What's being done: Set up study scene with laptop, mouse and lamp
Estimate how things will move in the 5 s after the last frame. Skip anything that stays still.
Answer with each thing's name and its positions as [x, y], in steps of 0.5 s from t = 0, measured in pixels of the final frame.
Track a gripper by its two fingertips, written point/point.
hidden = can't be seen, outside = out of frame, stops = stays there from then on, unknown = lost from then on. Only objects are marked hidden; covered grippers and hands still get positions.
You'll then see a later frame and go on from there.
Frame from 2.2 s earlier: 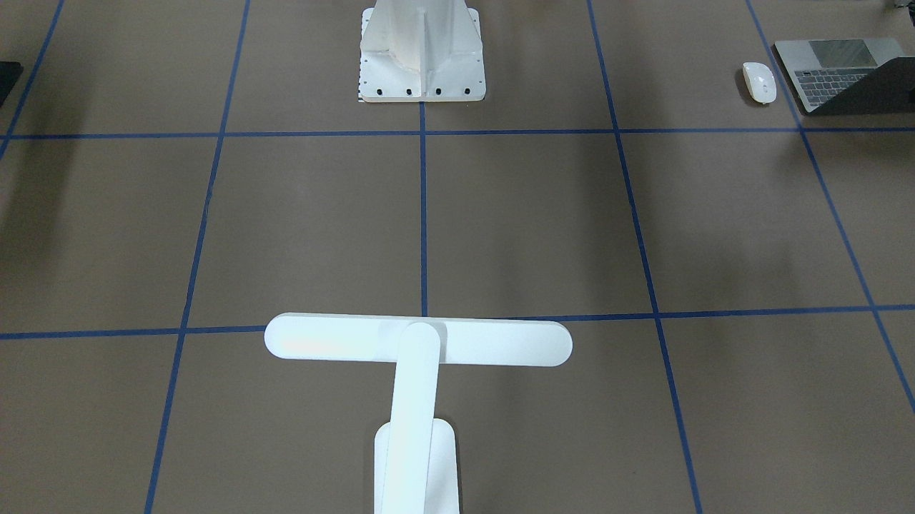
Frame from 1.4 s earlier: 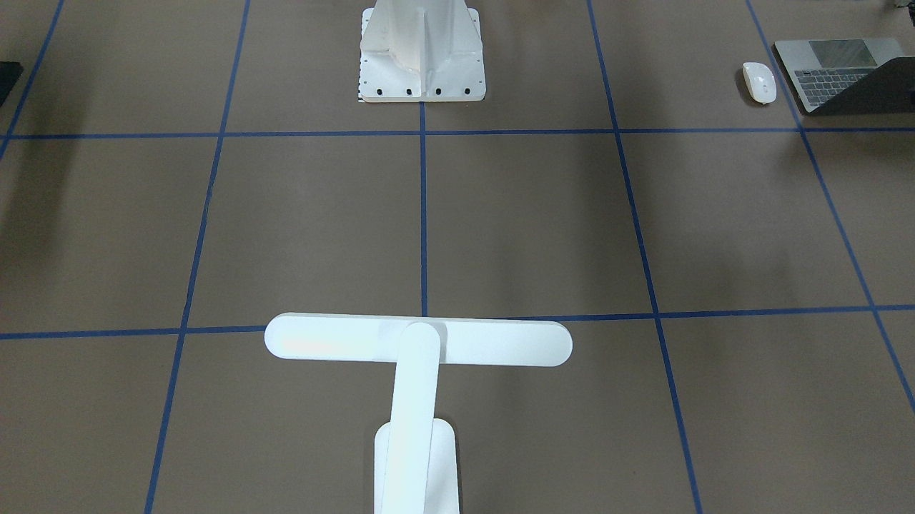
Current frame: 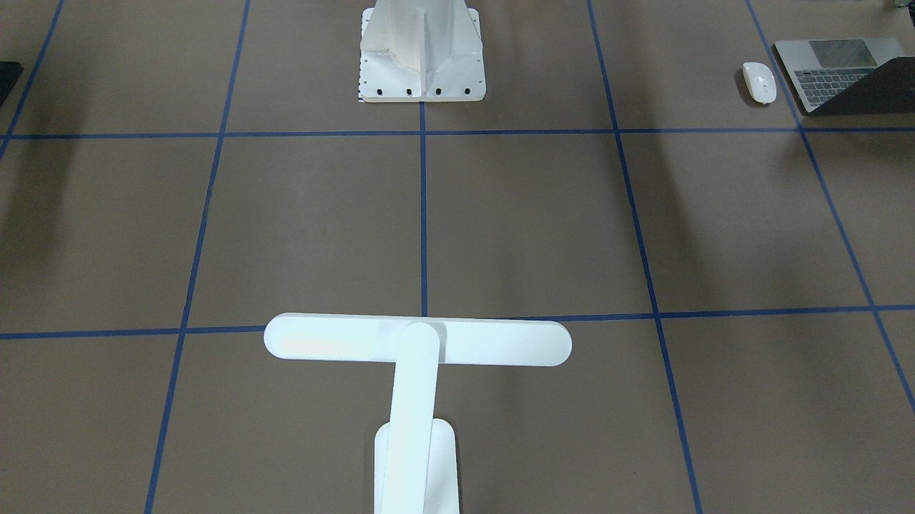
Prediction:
grey laptop: [855, 77] [855, 77] [855, 77] [855, 77] [855, 77] [855, 77] [862, 86] [878, 110] [877, 137] [855, 169] [833, 200]

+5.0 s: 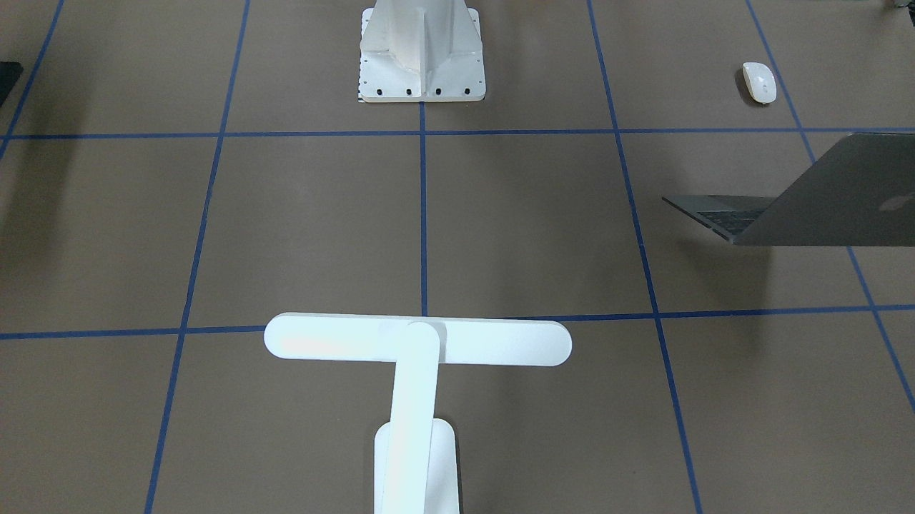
grey laptop: [832, 201] [762, 201] [686, 214] [605, 233] [539, 251] [530, 261] [525, 267] [520, 272] stops
robot's left gripper: outside [790, 170]/[791, 173] [645, 187]/[646, 190] [553, 219]/[554, 223] [538, 253]/[538, 256] [531, 283]/[531, 287] [531, 308]/[531, 311] [531, 295]/[534, 329] [555, 262]/[560, 327] [639, 194]/[637, 246] [743, 157]/[721, 180]

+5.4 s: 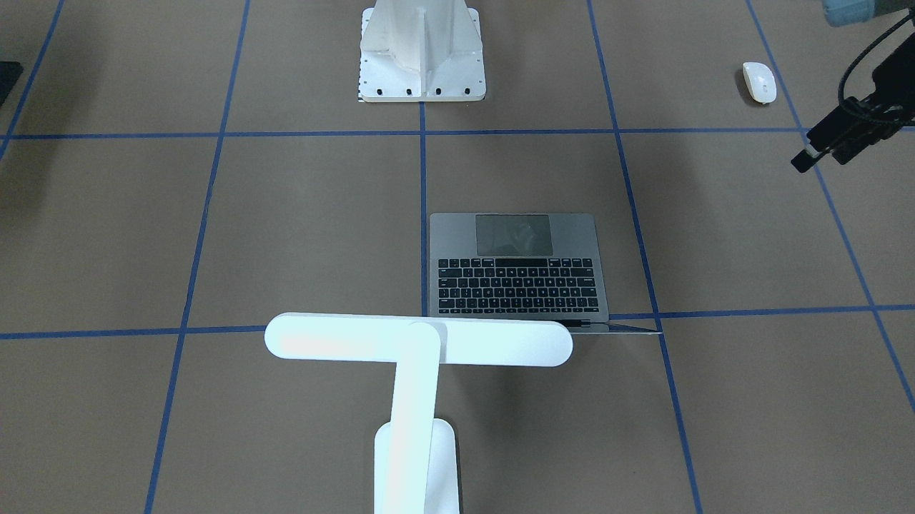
robot's left gripper: [835, 162]/[797, 169] outside/[873, 165] outside outside outside outside stops

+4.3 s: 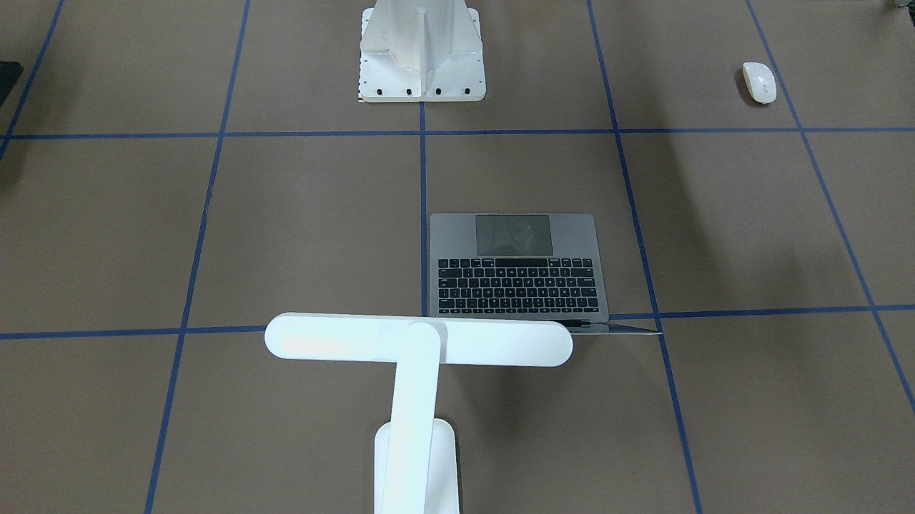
black mouse pad: [6, 80] [6, 80] [6, 80] [6, 80] [6, 80] [6, 80] [6, 80] [7, 79] [7, 78] [8, 85] [12, 113]

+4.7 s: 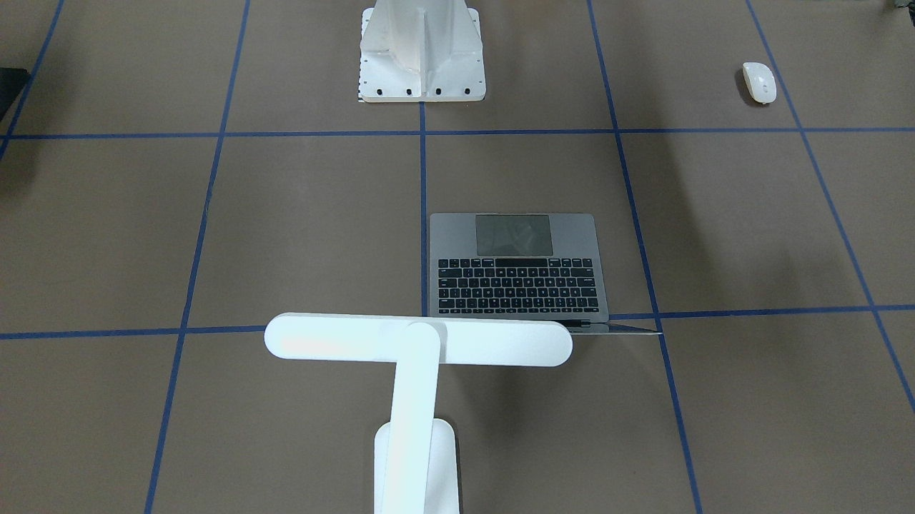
black mouse pad: [9, 89] [16, 136] [23, 183] [58, 206] [98, 224] [197, 239] [275, 218] [301, 203] [314, 219] [332, 243] [326, 264]
robot's right gripper: outside outside outside [4, 206]/[4, 206] [91, 217]/[91, 217] [187, 221]/[187, 220] [255, 191]/[254, 191] [296, 164]/[296, 163] [311, 213]/[311, 212] [331, 245]/[331, 245] [320, 280]/[320, 280]

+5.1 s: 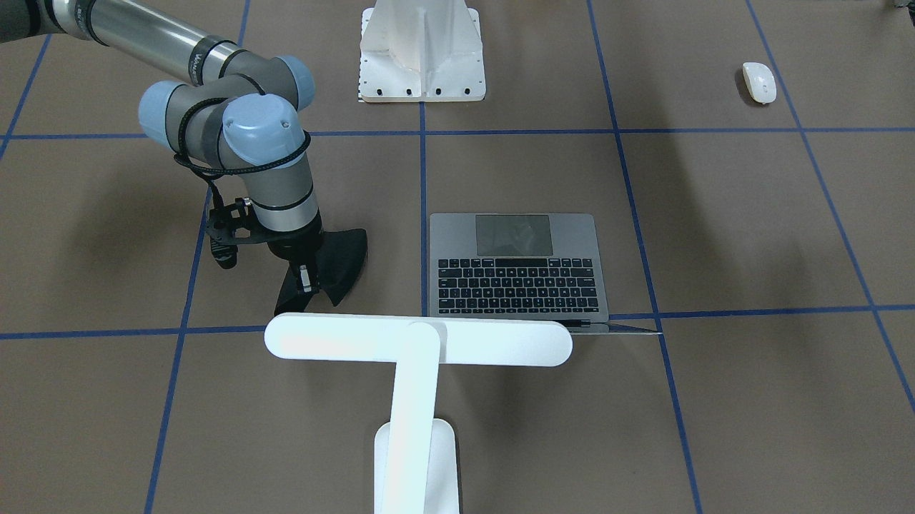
black mouse pad: [322, 270] [340, 278] [366, 276] [367, 277] [363, 280] [351, 282] stops
robot's left gripper: outside outside outside outside outside outside outside outside outside outside outside/[886, 88]
robot's right gripper: [314, 290]/[314, 290] [326, 302]/[326, 302] [378, 290]/[378, 290] [380, 309]/[380, 309] [350, 322]/[350, 321] [353, 322]/[353, 321] [359, 318]/[345, 292] [313, 305]/[280, 278] [180, 288]/[131, 273] [9, 244]/outside outside

